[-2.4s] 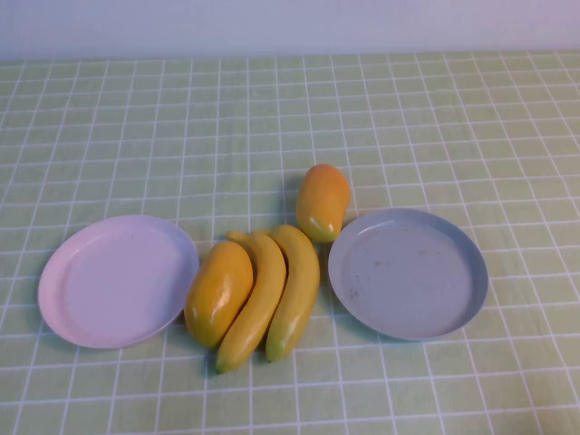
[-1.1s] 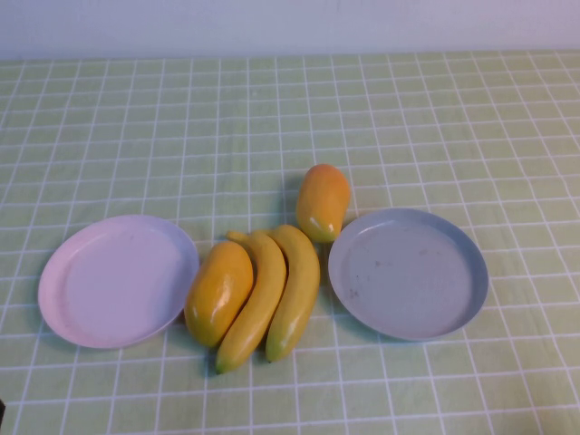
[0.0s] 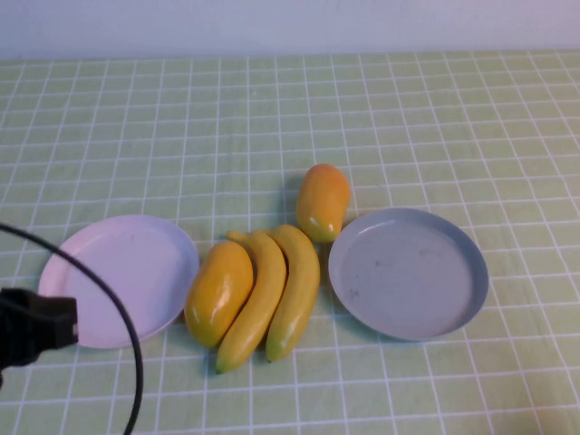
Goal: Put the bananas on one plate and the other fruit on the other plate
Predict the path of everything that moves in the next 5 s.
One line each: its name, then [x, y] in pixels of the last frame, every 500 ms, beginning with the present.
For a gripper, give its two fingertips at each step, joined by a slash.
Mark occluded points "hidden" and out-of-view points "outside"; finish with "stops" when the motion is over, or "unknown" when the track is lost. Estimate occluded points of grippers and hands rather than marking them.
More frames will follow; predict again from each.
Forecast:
yellow mango: [218, 293] [218, 293] [218, 293] [217, 293] [213, 287] [213, 255] [167, 261] [121, 267] [74, 273] stops
robot's left gripper: [66, 315]/[66, 315] [170, 275]/[170, 275] [181, 249]/[228, 270] [193, 267]/[242, 289] [199, 274]/[238, 292] [202, 243]/[240, 260] [98, 239]/[140, 249] [63, 240]/[106, 246] [64, 239]/[116, 248] [98, 221]/[149, 224] [241, 160]/[282, 178]

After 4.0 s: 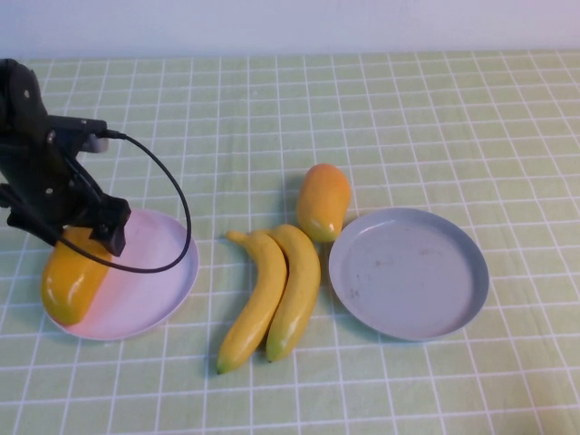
orange-tipped mango: [323, 202] [323, 202] [323, 202] [325, 202] [329, 200] [330, 195] [301, 162] [174, 128] [121, 242] [121, 276] [126, 287]
robot's left gripper: [64, 239]/[116, 248] [98, 221]/[149, 224] [241, 160]/[282, 178] [288, 176]/[327, 190] [307, 188]/[343, 205] [312, 193]/[344, 211] [299, 146]/[333, 167] [125, 122]/[174, 144] [107, 232]/[152, 250] [112, 260]/[165, 282] [102, 240]/[128, 251]

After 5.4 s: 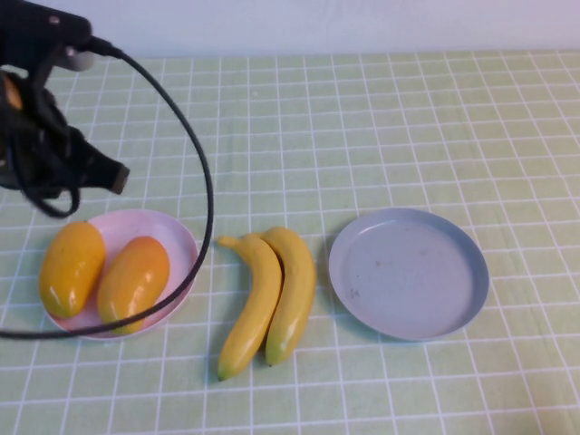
robot's left gripper: [70, 177]/[72, 178] [23, 285]/[24, 285] outside [3, 383]/[4, 383] outside outside outside stops
robot's right gripper: outside outside outside outside outside outside outside outside outside outside [567, 283]/[568, 283]

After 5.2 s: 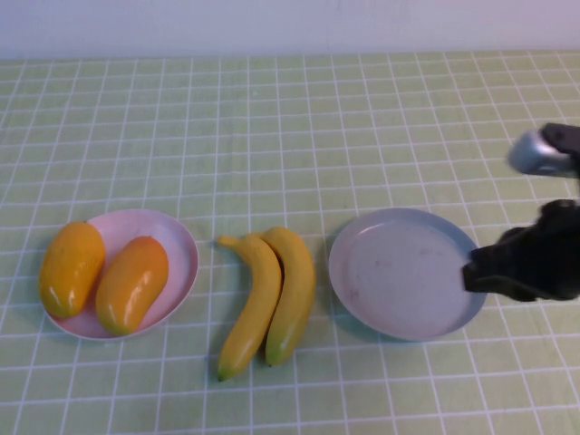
yellow banana: [256, 304] [256, 304] [257, 308] [258, 328] [258, 330] [258, 331] [258, 331] [258, 331] [259, 331] [273, 329] [322, 308]
yellow banana: [294, 291] [294, 291] [296, 291] [320, 287] [397, 268] [444, 266] [443, 272] stops
robot's right gripper: [475, 281]/[475, 281] [289, 281]/[315, 270] [278, 265]/[304, 248] [285, 272]/[306, 258] [366, 205]/[392, 191] [429, 249]/[456, 241] [423, 257]/[459, 247] [328, 251]/[367, 237] [233, 306]/[270, 286] [247, 313]/[270, 300] [346, 231]/[374, 223]

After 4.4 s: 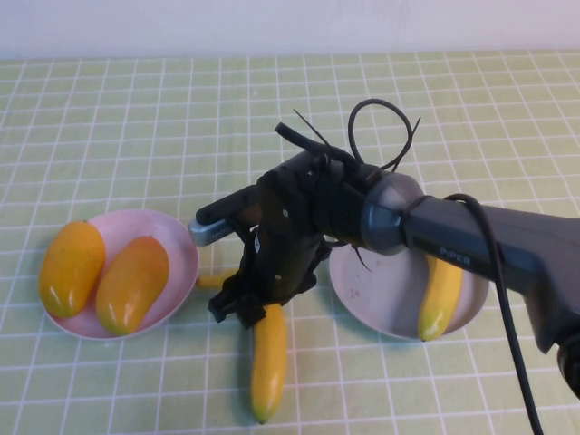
yellow banana: [264, 334] [312, 312] [360, 291] [399, 275] stops
robot's right gripper: [245, 318]/[274, 301] [311, 240]/[338, 231] [384, 249]/[412, 244] [385, 261]/[430, 252] [458, 219]/[468, 217] outside [558, 318]/[558, 318] outside outside outside outside

